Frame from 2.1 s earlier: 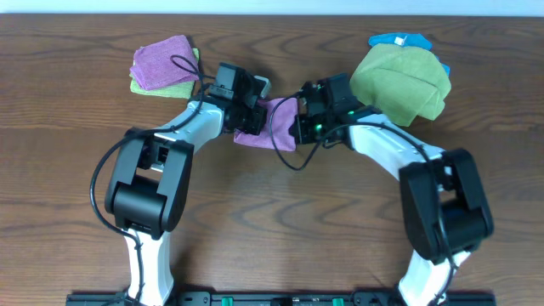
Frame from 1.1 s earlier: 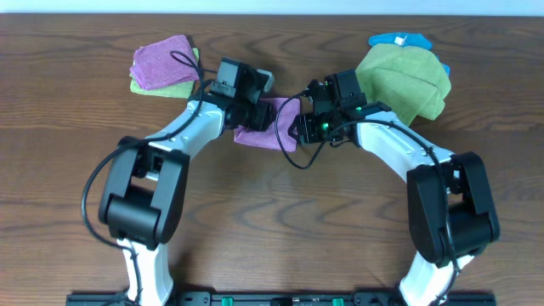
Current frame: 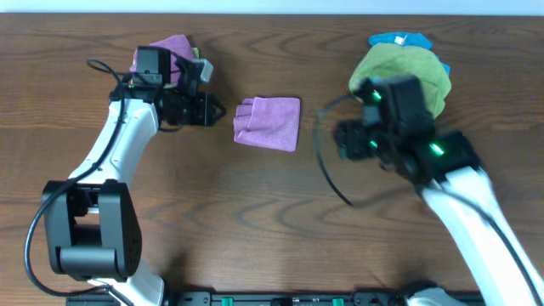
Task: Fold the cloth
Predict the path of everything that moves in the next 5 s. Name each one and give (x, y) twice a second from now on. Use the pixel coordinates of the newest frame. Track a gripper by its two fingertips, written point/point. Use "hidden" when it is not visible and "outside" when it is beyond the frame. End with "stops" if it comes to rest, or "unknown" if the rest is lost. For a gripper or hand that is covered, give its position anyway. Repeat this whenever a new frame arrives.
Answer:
purple cloth: (268, 124) (268, 124) (268, 124) (268, 124) (268, 124) (268, 124) (268, 124) (271, 123) (276, 123) (277, 121) (279, 117)
robot's left gripper: (218, 113)/(225, 113) (221, 131)/(229, 133) (210, 126)/(236, 132) (225, 113)/(247, 122) (221, 113)/(245, 113) (226, 129)/(248, 121) (229, 128)/(249, 121) (240, 130)/(258, 123) (251, 137)/(253, 136) (252, 127)/(253, 127) (255, 122)/(258, 121)
robot's right gripper: (338, 135)/(369, 131) (394, 187)/(439, 195) (378, 180)/(424, 189) stops

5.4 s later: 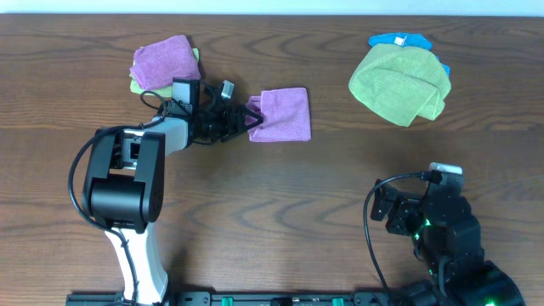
purple cloth: (280, 115) (281, 114) (283, 113) (277, 106) (255, 86) (231, 68) (201, 52) (180, 52) (172, 59) (169, 61) (165, 64)
robot's left gripper: (249, 127)/(262, 120) (250, 126)/(264, 121) (263, 130)/(264, 130) (261, 110)/(262, 110) (255, 89)/(255, 88) (218, 68)/(219, 69) (186, 46)/(186, 46) (159, 58)/(159, 59) (155, 66)/(156, 67) (130, 72)/(135, 72) (101, 71)/(137, 69)

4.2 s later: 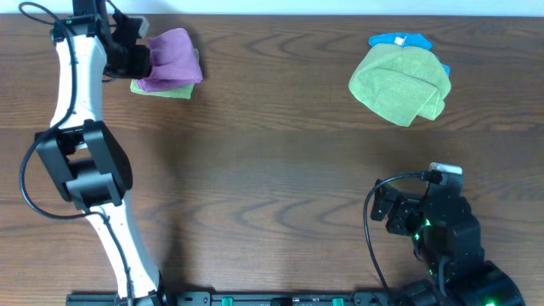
purple cloth: (171, 59) (167, 63) (163, 66) stops
robot's left gripper: (147, 71)/(147, 71) (113, 71)/(148, 72) (92, 73)/(129, 66) (49, 46)/(93, 34) (80, 86)/(138, 88) (102, 241)/(163, 243) (102, 270)/(159, 262) (83, 253)/(147, 247) (79, 228)/(149, 233) (123, 186)/(175, 199) (143, 186)/(186, 202)

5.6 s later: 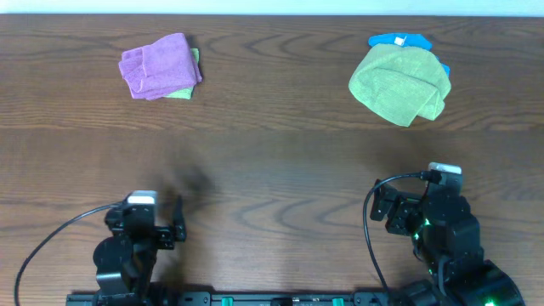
robot's left gripper: (133, 195)/(177, 195) (123, 199)/(166, 190) stops
robot's right gripper: (377, 182)/(423, 190) (377, 182)/(423, 190) (377, 182)/(423, 190) (377, 182)/(423, 190) (392, 187)/(438, 200) (422, 187)/(478, 196) (400, 197)/(450, 202) (393, 203)/(440, 207) stops

